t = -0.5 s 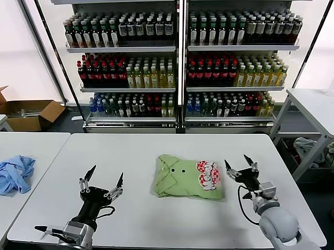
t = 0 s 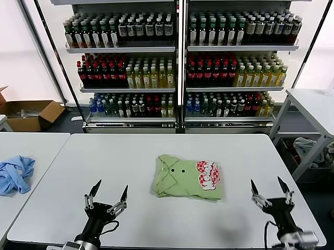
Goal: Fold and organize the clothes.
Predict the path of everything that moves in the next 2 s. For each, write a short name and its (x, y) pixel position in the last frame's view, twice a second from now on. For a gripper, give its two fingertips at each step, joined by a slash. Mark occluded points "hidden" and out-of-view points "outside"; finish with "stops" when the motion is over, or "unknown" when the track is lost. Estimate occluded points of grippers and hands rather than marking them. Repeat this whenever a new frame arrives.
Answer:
robot's left gripper: (102, 180)/(127, 185) (101, 189)/(127, 193) (100, 192)/(125, 195) (98, 192)/(123, 195) (95, 193)/(121, 196)
robot's right gripper: (277, 179)/(251, 181) (289, 201)/(261, 202) (292, 212)/(263, 211) (291, 213)/(261, 213) (293, 217)/(263, 216)

